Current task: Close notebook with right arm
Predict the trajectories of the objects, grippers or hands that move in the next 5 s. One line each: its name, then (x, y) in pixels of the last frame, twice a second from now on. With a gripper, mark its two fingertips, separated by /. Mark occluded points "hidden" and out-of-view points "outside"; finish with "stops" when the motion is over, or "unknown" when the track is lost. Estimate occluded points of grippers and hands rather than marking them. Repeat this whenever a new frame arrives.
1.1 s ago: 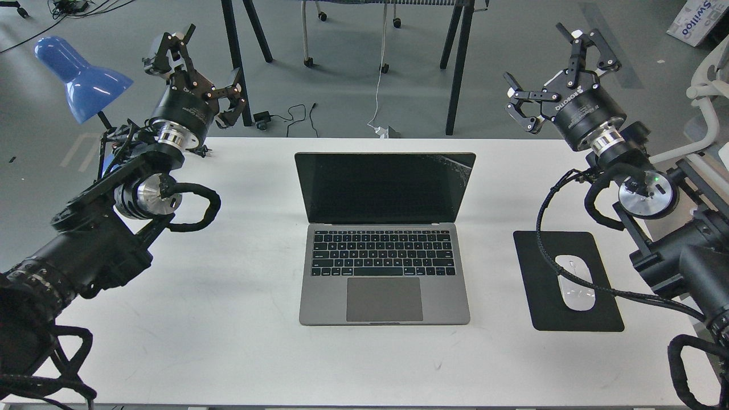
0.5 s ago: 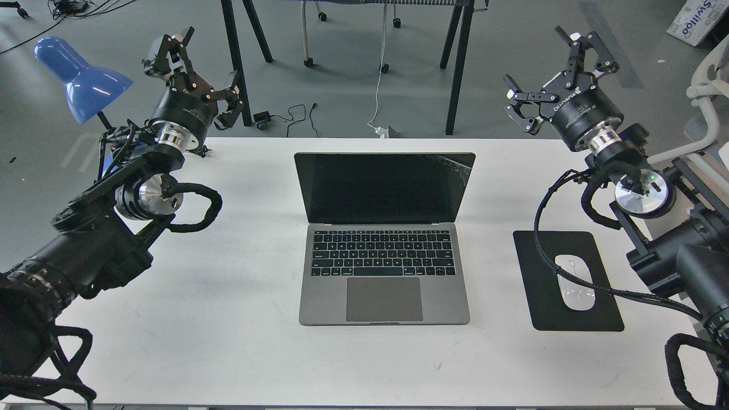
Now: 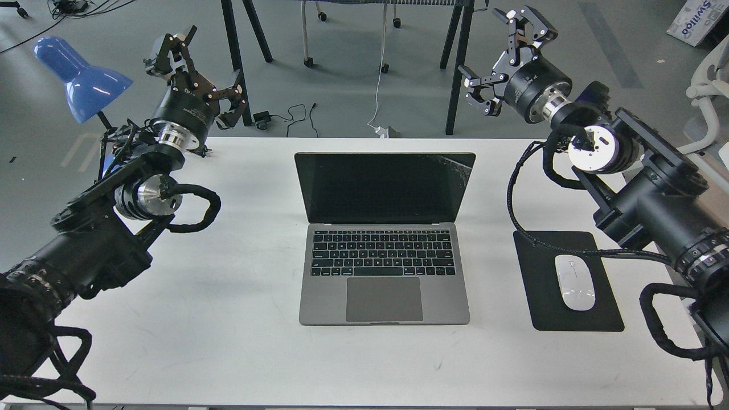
grey laptop: (385, 237) (385, 237) (385, 237) (385, 239) (385, 245) (385, 267) (385, 273) stops
robot's right gripper: (493, 12)/(462, 64) (433, 23)/(421, 76) (409, 46)/(410, 96) (391, 81)/(403, 126) (375, 98)/(390, 142) (367, 160)/(389, 198) (371, 195)/(399, 225) (376, 222)/(408, 247) (373, 248)/(408, 266) (372, 258)/(408, 273) (389, 130)/(413, 163)

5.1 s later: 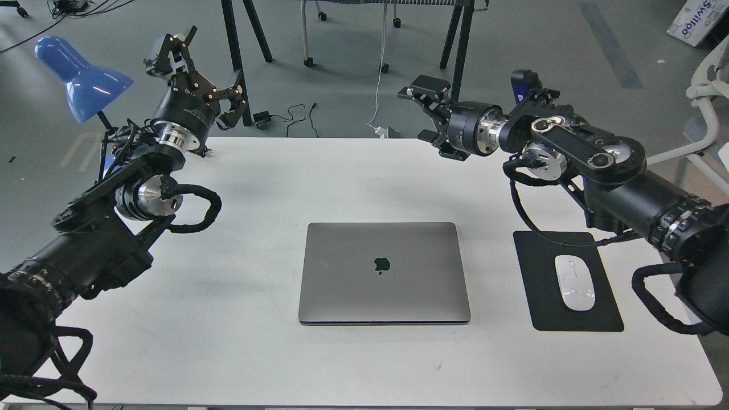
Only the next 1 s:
robot's right gripper: (405, 87)/(421, 128) outside/(446, 33) outside/(475, 25)

